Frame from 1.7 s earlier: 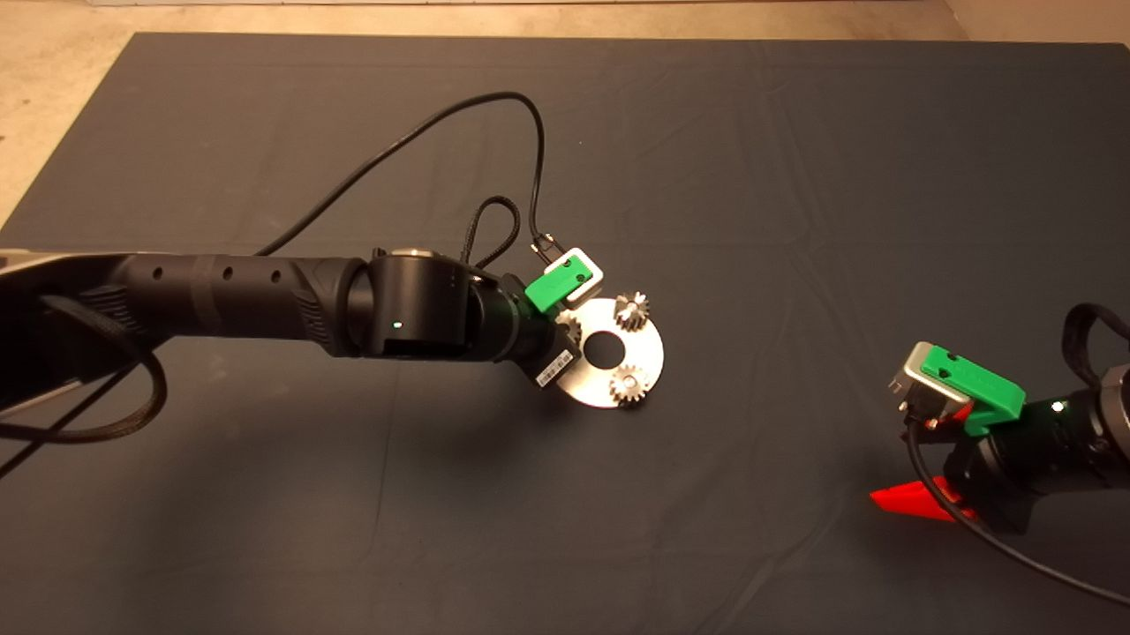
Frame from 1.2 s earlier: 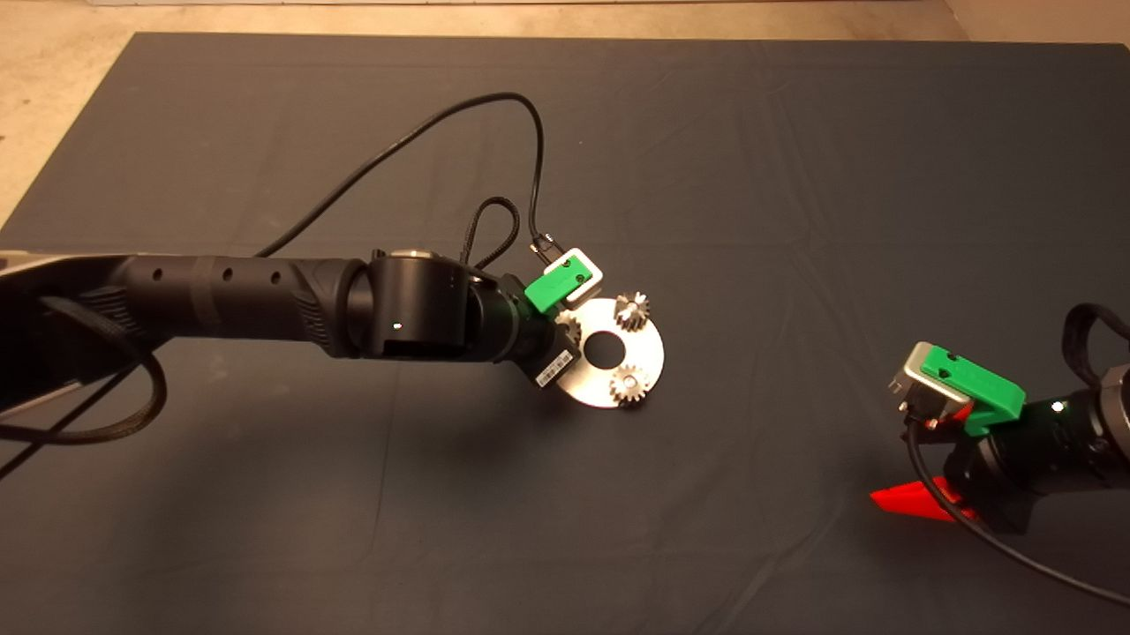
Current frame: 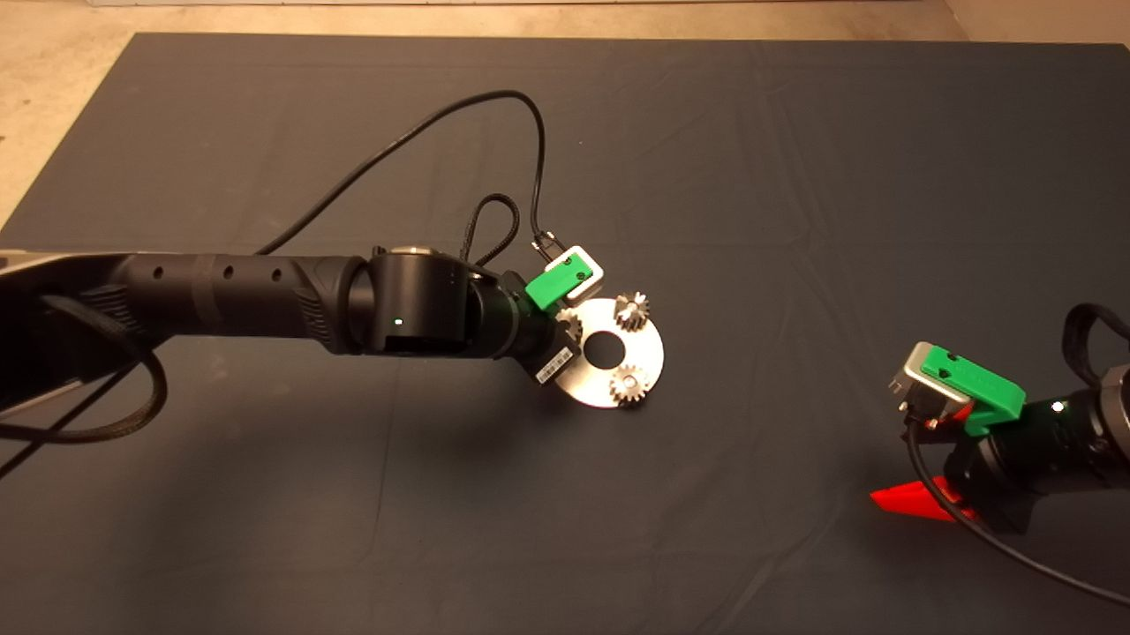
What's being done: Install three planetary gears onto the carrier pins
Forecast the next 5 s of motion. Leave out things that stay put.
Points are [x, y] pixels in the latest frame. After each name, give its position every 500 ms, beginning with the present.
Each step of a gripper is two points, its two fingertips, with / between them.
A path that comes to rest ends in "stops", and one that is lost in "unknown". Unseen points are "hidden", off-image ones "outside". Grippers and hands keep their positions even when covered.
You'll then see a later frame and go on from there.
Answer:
robot's left gripper: [554, 327]/[565, 339] [549, 327]/[560, 339] [549, 327]/[560, 339] [549, 327]/[560, 339] [548, 327]/[561, 341] [546, 325]/[563, 344] [540, 320]/[565, 347] [510, 335]/[541, 373] [449, 406]/[496, 442] [428, 449]/[476, 482] [435, 471]/[484, 503]
robot's right gripper: [879, 490]/[906, 439] [879, 490]/[906, 439] [880, 490]/[907, 439] [880, 490]/[907, 439] [880, 490]/[907, 439] [880, 490]/[907, 439] [880, 490]/[907, 439] [874, 490]/[900, 439] [709, 535]/[739, 472] [667, 560]/[709, 504] [666, 568]/[710, 515]

